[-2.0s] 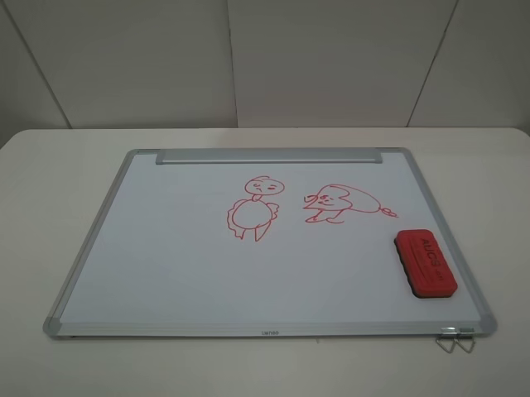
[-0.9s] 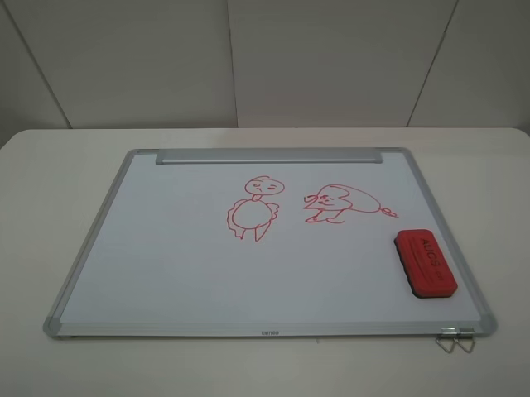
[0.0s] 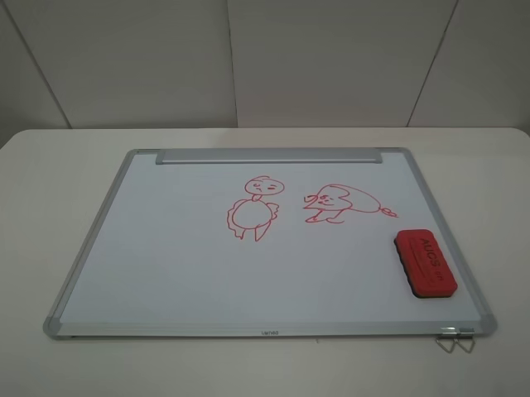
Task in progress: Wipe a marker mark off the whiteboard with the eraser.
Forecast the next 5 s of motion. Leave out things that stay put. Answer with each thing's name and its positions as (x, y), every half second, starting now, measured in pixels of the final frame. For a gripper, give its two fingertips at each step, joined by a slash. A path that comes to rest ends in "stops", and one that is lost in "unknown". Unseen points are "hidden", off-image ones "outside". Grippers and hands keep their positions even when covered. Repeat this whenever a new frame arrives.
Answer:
red whiteboard eraser: (426, 263) (426, 263) (426, 263) (426, 263) (426, 263) (426, 263) (427, 260) (430, 254) (390, 245) (327, 234) (264, 223)
black robot gripper: outside (431, 244)/(501, 245) (404, 268)/(468, 273) (394, 262)/(453, 265) (393, 263)/(450, 264) (394, 265)/(450, 264) (397, 263)/(451, 261) (407, 256)/(454, 253) (371, 249)/(413, 242) (309, 241)/(347, 229) (248, 233)/(281, 215)

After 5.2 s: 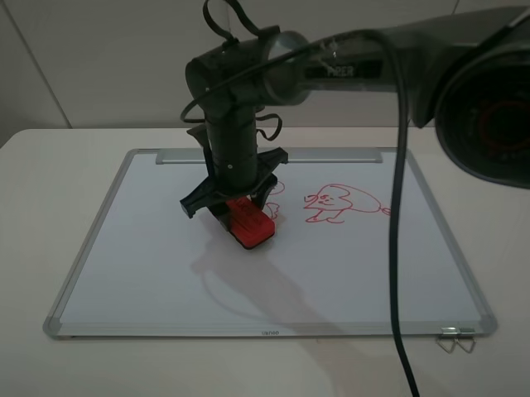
red whiteboard eraser: (243, 220) (247, 215) (253, 208) (261, 199) (275, 183) (267, 186) (242, 203) (230, 214) (277, 205) (349, 190) (425, 210)
black robot gripper: (228, 230)/(260, 211) (232, 224)/(264, 206) (237, 216)/(269, 200) (245, 206)/(276, 192) (260, 190)/(290, 176) (252, 195)/(283, 180) (228, 214)/(258, 195) (215, 226)/(246, 205) (261, 217)/(296, 199) (330, 199)/(370, 186) (402, 216)/(448, 211)

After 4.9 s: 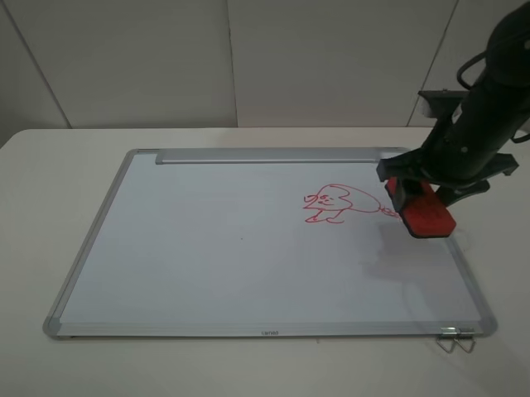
red whiteboard eraser: (420, 204) (441, 236) (449, 262) (438, 264) (433, 270) stops
black robot gripper: (397, 211)/(443, 205) (417, 241)/(464, 237) (423, 267)/(471, 261) (414, 268)/(462, 264) (407, 273)/(461, 268) (443, 247)/(497, 244) (488, 218)/(528, 218) outside outside outside outside

